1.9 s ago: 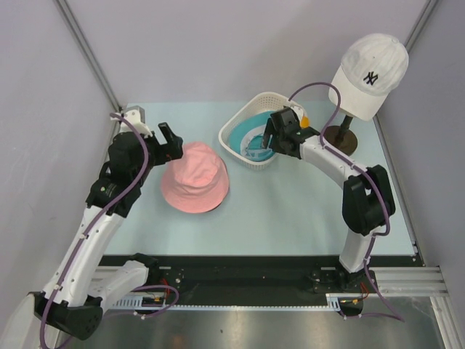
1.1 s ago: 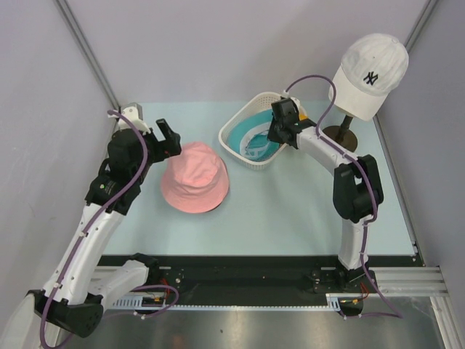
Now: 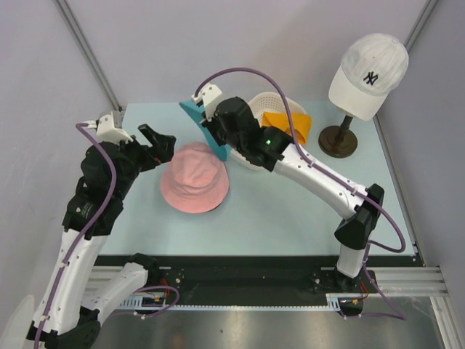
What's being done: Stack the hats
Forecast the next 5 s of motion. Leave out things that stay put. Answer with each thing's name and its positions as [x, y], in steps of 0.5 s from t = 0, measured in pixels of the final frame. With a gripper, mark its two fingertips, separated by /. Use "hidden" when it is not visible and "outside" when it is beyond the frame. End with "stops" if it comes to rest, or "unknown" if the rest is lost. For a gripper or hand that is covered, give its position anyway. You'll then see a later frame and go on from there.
teal bucket hat: [206, 129] [203, 134] [203, 142] [203, 146] [196, 154] [195, 170] [192, 173] stops
robot's left gripper: [148, 145]/[173, 137] [159, 162]/[172, 146] [175, 172]/[183, 155] [181, 159]/[183, 154] [173, 163]/[173, 163] [169, 183]/[169, 183] [163, 186]/[163, 186] [159, 179]/[159, 179] stops
robot's right gripper: [214, 124]/[214, 124] [206, 150]/[206, 150] [197, 167]/[197, 167] [194, 170]/[194, 170] [193, 185]/[208, 161] [218, 131]/[241, 115] [223, 145]/[242, 133] [224, 145]/[238, 137] [217, 152]/[225, 149] [213, 149]/[218, 146] [213, 148]/[213, 148]

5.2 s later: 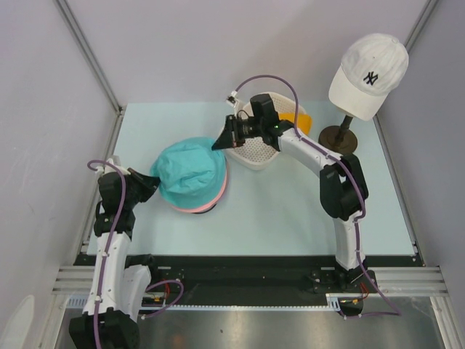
orange bucket hat: [286, 128] [286, 128] [286, 128] [286, 128] [286, 128] [286, 128] [284, 127] [281, 126] [276, 120] [259, 115] [240, 125]
robot's left gripper: [159, 179]/[159, 179] [161, 180]/[161, 180] [163, 180]/[163, 180] [156, 186]/[163, 178] [135, 195]/[150, 176] [119, 183]/[138, 164] [112, 155]/[138, 140] [116, 154]/[141, 142] [121, 148]/[147, 139] [174, 105]/[200, 111] [221, 107]/[247, 119]
robot's right gripper: [214, 148]/[214, 148] [217, 155]/[217, 155] [218, 159]/[218, 159] [220, 163]/[224, 162] [234, 166]/[248, 163] [281, 137]/[299, 138] [297, 142]/[315, 142] [297, 129]/[312, 129] [298, 122]/[298, 122] [269, 94]/[269, 94] [252, 104]/[252, 104]

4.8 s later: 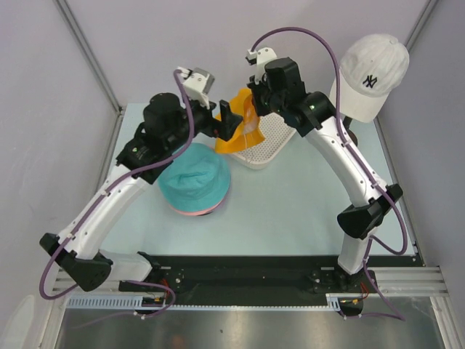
orange bucket hat: [240, 124] [240, 129] [239, 132] [235, 131] [232, 130] [220, 136] [207, 148] [197, 163] [192, 169] stops
robot's left gripper: [216, 104]/[241, 116] [211, 105]/[239, 113] [220, 115]/[235, 119] [232, 115]/[232, 115] [229, 103]/[229, 103] [212, 106]/[212, 106] [189, 133]/[189, 133] [176, 166]/[176, 166] [171, 178]/[171, 178] [170, 178]/[170, 178] [146, 175]/[174, 176]
robot's right gripper: [255, 101]/[255, 101] [244, 111]/[244, 111] [246, 113]/[246, 113] [267, 115]/[269, 114] [287, 114]/[305, 111] [261, 124]/[276, 123] [242, 125]/[256, 122] [228, 144]/[243, 142] [220, 154]/[232, 154] [211, 161]/[217, 160] [216, 161]/[216, 161]

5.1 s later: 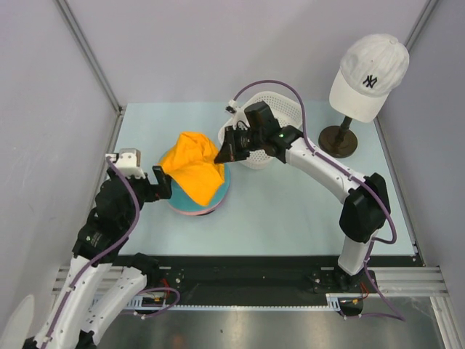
robot's left gripper: [142, 175]/[170, 174] [125, 161]/[151, 149] [159, 180]/[172, 166] [168, 176]/[173, 168] [161, 176]/[167, 167] [166, 174]/[166, 173] [158, 174]/[158, 174] [158, 180]/[158, 180] stops
robot's right gripper: [216, 161]/[216, 161] [218, 159]/[218, 159] [217, 159]/[217, 159] [217, 160]/[217, 160] [215, 162]/[215, 162] [216, 162]/[216, 162] [219, 152]/[219, 152] [215, 158]/[215, 158] [225, 150]/[238, 147] [217, 157]/[226, 155] [219, 157]/[226, 155]

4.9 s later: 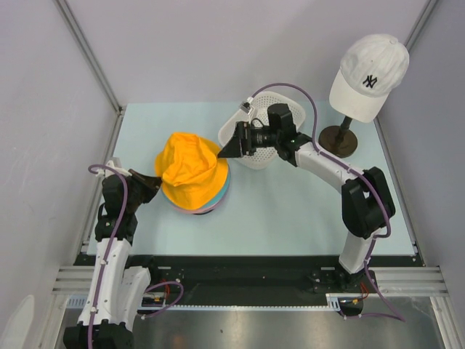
teal bucket hat: [194, 176] [194, 176] [194, 176] [194, 176] [194, 174] [193, 169] [196, 168] stops
robot's left gripper: [160, 178]/[160, 178] [161, 179]/[161, 179] [161, 180]/[161, 180] [163, 181]/[163, 181] [164, 178]/[164, 178] [168, 156]/[168, 155] [139, 166]/[156, 152] [147, 181]/[160, 169] [158, 189]/[167, 178] [163, 188]/[169, 181] [167, 188]/[171, 182]
robot's right gripper: [218, 156]/[225, 154] [218, 161]/[224, 161] [218, 164]/[218, 164] [221, 168]/[221, 168] [221, 172]/[221, 172] [217, 184]/[220, 182] [237, 159]/[247, 156] [222, 136]/[230, 136] [211, 137]/[218, 137] [212, 143]/[217, 143] [217, 147]/[217, 147]

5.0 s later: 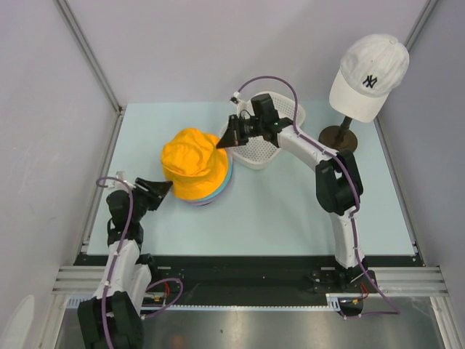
orange bucket hat: [195, 164] [198, 165] [200, 166] [199, 167] [198, 167] [198, 168] [198, 168] [198, 168] [198, 170] stops
robot's left gripper: [168, 188]/[171, 182] [175, 185]/[176, 182] [177, 185]/[178, 183] [162, 195]/[169, 183] [166, 184]/[169, 179] [156, 192]/[160, 181] [163, 179]/[167, 171] [168, 175]/[169, 174] [169, 181]/[169, 181] [170, 181]/[170, 181] [177, 173]/[177, 173]
robot's right gripper: [218, 148]/[218, 148] [222, 152]/[222, 152] [226, 160]/[226, 160] [228, 167]/[228, 167] [226, 170]/[226, 170] [226, 171]/[226, 171] [226, 172]/[226, 172] [226, 172]/[226, 172] [227, 173]/[227, 173] [229, 174]/[229, 174] [230, 177]/[230, 177]

